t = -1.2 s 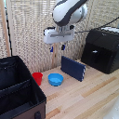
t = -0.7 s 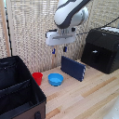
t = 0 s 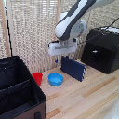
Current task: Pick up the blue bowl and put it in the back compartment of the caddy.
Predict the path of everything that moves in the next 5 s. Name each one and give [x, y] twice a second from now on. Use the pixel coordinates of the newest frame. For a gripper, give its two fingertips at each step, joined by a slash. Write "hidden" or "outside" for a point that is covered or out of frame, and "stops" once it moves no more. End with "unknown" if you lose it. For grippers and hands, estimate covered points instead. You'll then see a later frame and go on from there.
blue bowl: [56, 79] [56, 79] [56, 79] [56, 79] [55, 77] [55, 68] [55, 54] [51, 42] [38, 42] [22, 49] [7, 58]
dark blue notebook: [73, 68] [73, 68] [75, 68] [80, 70] stops
gripper: [67, 60]/[57, 62] [66, 70]/[57, 72] [67, 79]/[58, 81] [65, 79]/[59, 81] [62, 78]/[61, 78] [64, 67]/[63, 67] [66, 54]/[65, 54] [61, 42]/[61, 42] [49, 41]/[48, 41] [33, 48]/[32, 48] [16, 57]/[15, 57]

